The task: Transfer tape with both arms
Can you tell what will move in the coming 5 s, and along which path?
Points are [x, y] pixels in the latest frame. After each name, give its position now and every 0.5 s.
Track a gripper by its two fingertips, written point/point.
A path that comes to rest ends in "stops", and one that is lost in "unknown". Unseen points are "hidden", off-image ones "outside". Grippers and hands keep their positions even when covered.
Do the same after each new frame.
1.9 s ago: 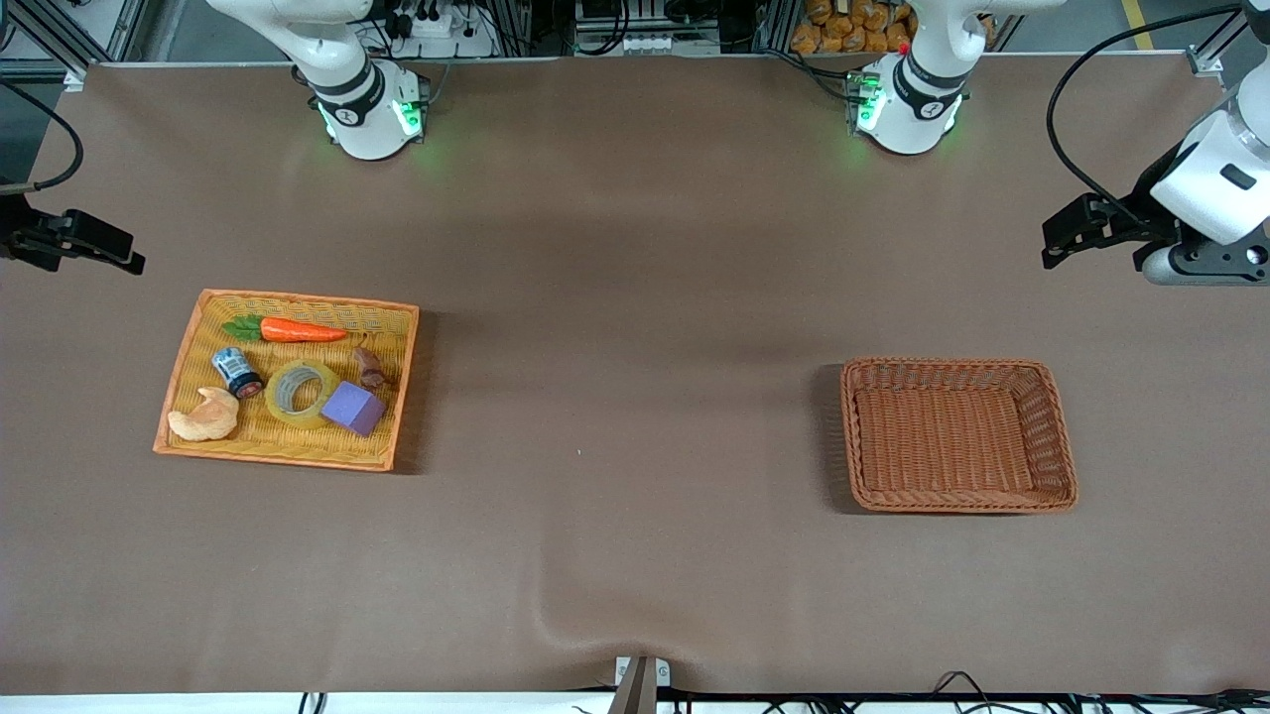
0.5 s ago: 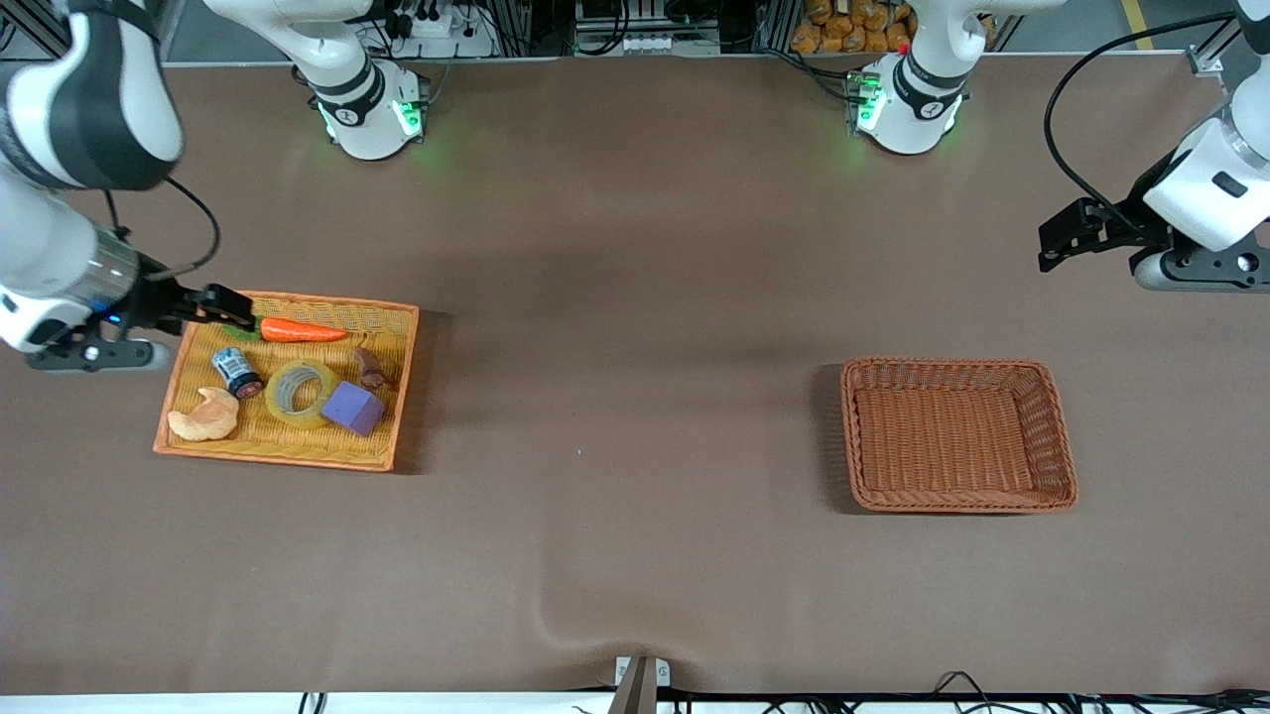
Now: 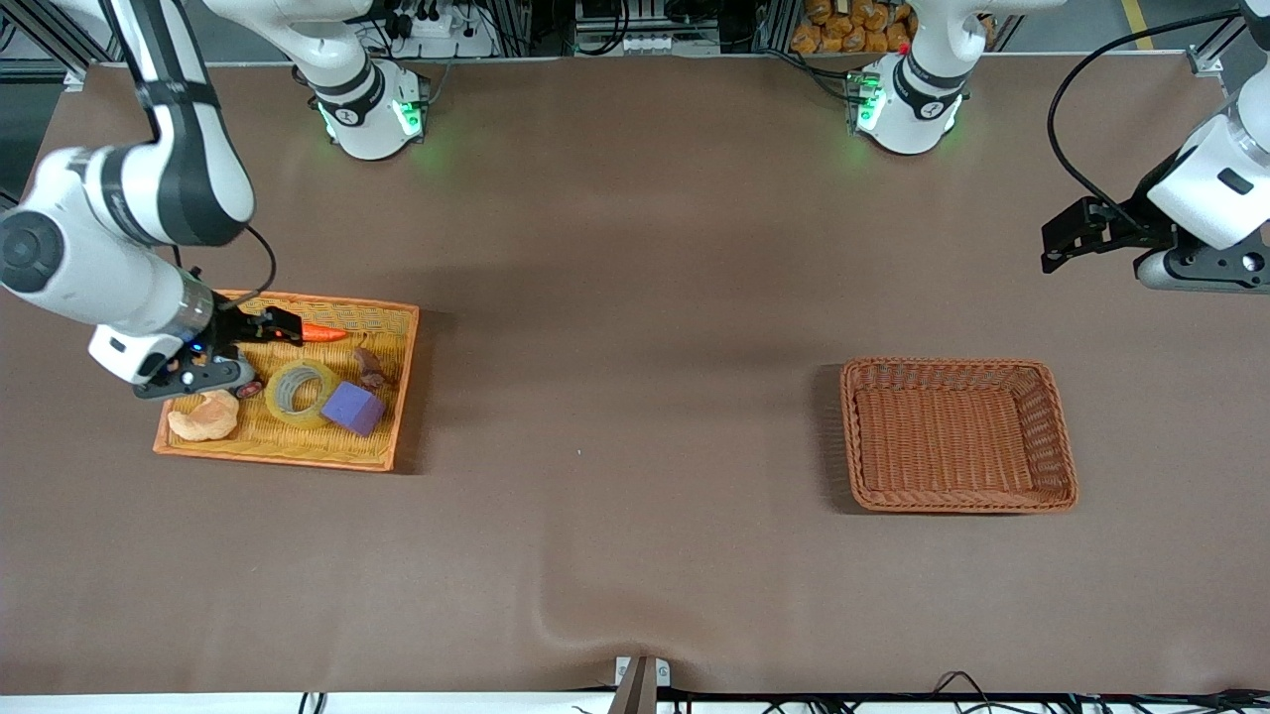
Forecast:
yellow tape roll: [302, 393] [302, 393] [302, 393] [302, 393] [301, 395] [316, 389] [352, 374] [388, 358] [513, 371] [598, 378] [625, 376]
robot's right gripper: [235, 352]/[295, 340] [260, 387]/[312, 365] [275, 379]/[322, 353] [284, 393]/[330, 366] [299, 388]/[327, 371] [301, 378]/[311, 371] [245, 348]/[258, 339] [373, 335]/[386, 327] [548, 345]/[561, 340] [633, 366]/[645, 363] [648, 366]/[660, 363]

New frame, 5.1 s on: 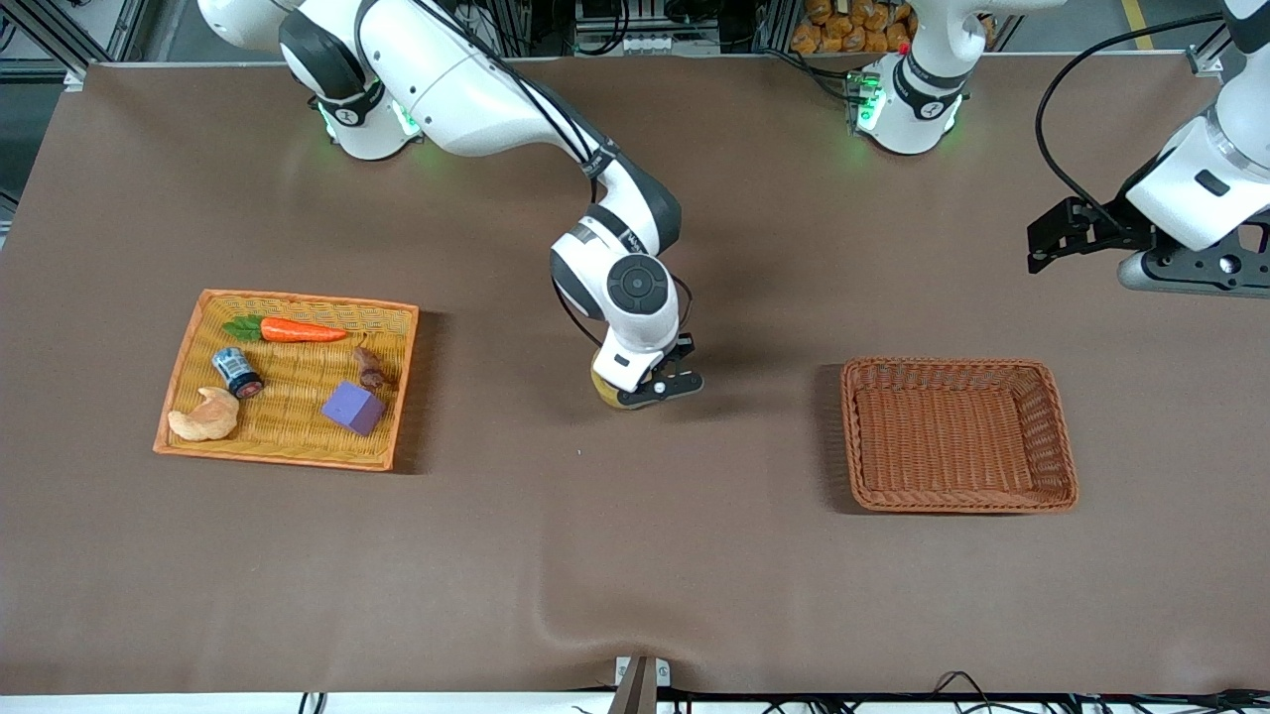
robot's left gripper: [1034, 267]/[1121, 272] [1034, 267]/[1121, 272] [1034, 267]/[1121, 272] [1032, 270]/[1118, 275] [1021, 281]/[1105, 286] [971, 319]/[1046, 318] [792, 354]/[856, 357] [715, 336]/[774, 330] [663, 348]/[716, 332] [649, 354]/[700, 337] [634, 365]/[681, 344]
robot's right gripper: [648, 367]/[659, 364] [622, 386]/[660, 377] [495, 400]/[559, 392] [325, 364]/[396, 355] [141, 335]/[217, 327] [57, 274]/[133, 272] [37, 258]/[115, 259] [30, 268]/[110, 269] stops

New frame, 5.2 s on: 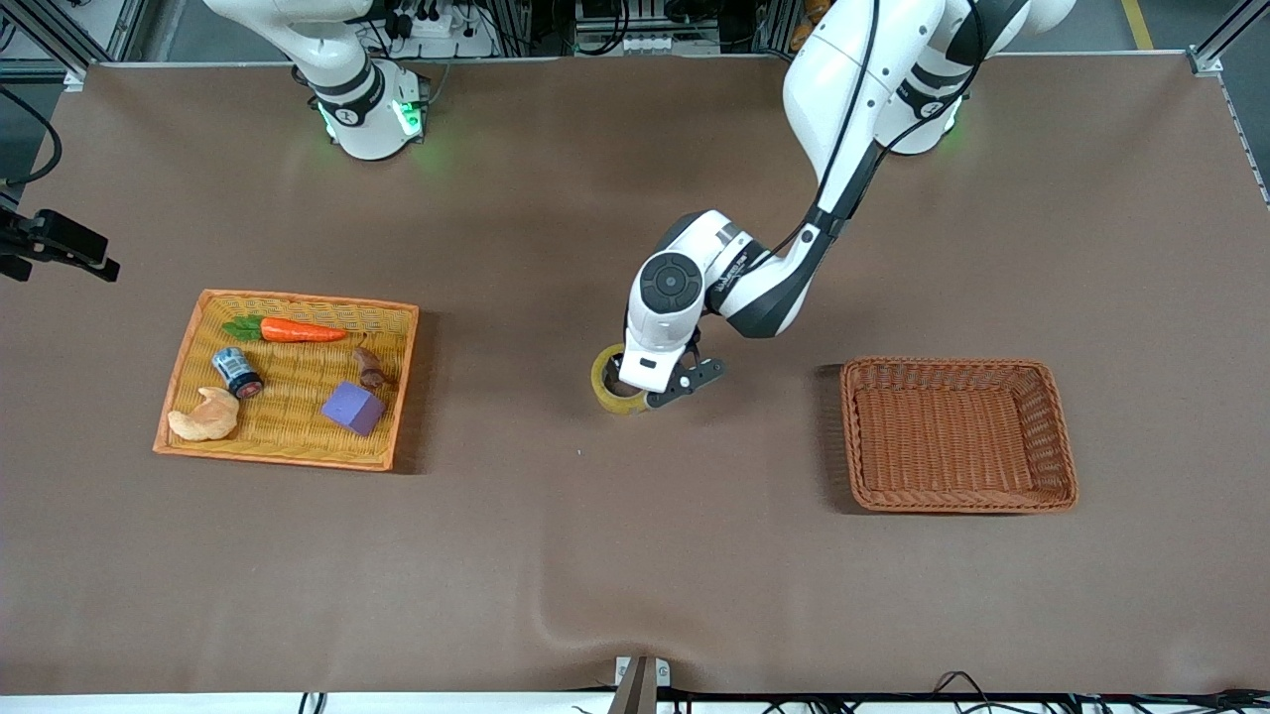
yellow tape roll: [625, 377] [625, 377] [625, 377] [628, 381] [647, 385] [727, 402] [827, 405] [914, 393] [1001, 381] [989, 398] [970, 412]
robot's left gripper: [631, 370]/[676, 346] [628, 372]/[673, 349] [641, 372]/[666, 358] [648, 369]/[659, 363] [667, 365]/[678, 358] [754, 389]/[766, 383] [858, 409]/[871, 403] [979, 396]/[994, 392] [1052, 374]/[1068, 374] [1017, 390]/[1032, 390] [1001, 411]/[1015, 410]

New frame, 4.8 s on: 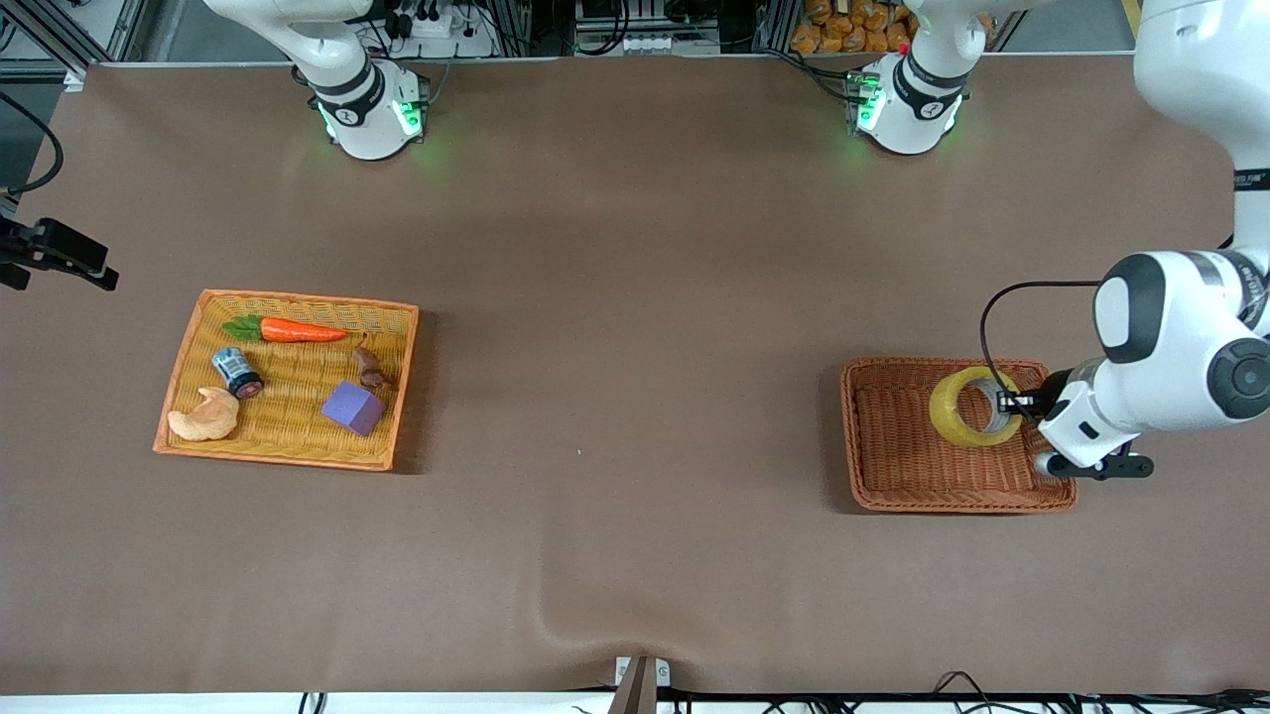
yellow tape roll: [974, 409] [966, 416] [959, 424] stops
robot's left gripper: [1008, 403]/[1022, 403] [997, 418]/[1011, 417] [990, 421]/[1003, 421] [985, 417]/[1002, 417] [979, 423]/[1034, 421] [1015, 419]/[1081, 416] [997, 378]/[1070, 372] [1023, 306]/[1102, 299] [1024, 270]/[1107, 260] [1029, 256]/[1115, 255] [1034, 240]/[1123, 244]

